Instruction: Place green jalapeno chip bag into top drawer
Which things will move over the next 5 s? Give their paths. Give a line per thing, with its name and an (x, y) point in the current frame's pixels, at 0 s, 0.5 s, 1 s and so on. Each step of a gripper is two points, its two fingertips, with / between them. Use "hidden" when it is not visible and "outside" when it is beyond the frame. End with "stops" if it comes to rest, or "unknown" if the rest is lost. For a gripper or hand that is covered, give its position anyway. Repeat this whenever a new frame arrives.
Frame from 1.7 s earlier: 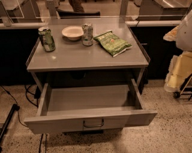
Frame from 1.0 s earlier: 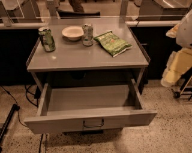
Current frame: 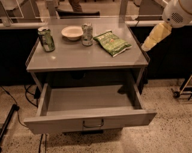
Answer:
robot gripper: (144, 49)/(156, 26) (132, 40)/(143, 21) (120, 37)/(130, 20) (111, 38)/(121, 21) (108, 40)/(118, 24) (111, 43)/(120, 26) (112, 46)/(121, 29) (112, 49)/(121, 31) (109, 51)/(119, 35) (108, 51)/(116, 38) (109, 50)/(115, 40)

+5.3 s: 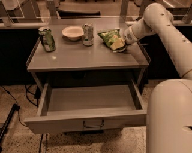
green jalapeno chip bag: (113, 40) (116, 37) (117, 36) (118, 38) (127, 41) (132, 38) (137, 36) (144, 43) (142, 59) (136, 72) (129, 75)
robot gripper: (111, 48)/(114, 42) (114, 44)/(116, 38) (115, 43)/(118, 37) (118, 45)/(120, 39) (128, 49)/(130, 40) (135, 48)/(137, 38) (142, 46)/(144, 36) (149, 55)/(151, 43) (150, 72)/(150, 60) (145, 86)/(144, 74) (138, 88)/(137, 77)

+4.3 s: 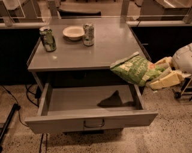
green jalapeno chip bag: (138, 71) (131, 74) (125, 77) (117, 80) (107, 85) (106, 88) (105, 91) (103, 94) (99, 95) (95, 96) (91, 97)
robot gripper: (148, 85)/(146, 73) (141, 87)/(140, 76) (134, 89)/(133, 79) (125, 92)/(125, 82) (115, 96)/(114, 86) (114, 99)/(113, 88) (113, 101)/(112, 91) (111, 103)/(109, 93) (107, 104)/(105, 95) (102, 105)/(101, 95) (97, 105)/(97, 96)

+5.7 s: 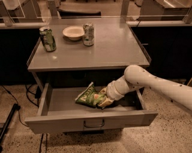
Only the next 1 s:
robot gripper: (98, 105)/(97, 96) (99, 107)/(98, 91) (105, 113)/(100, 82)

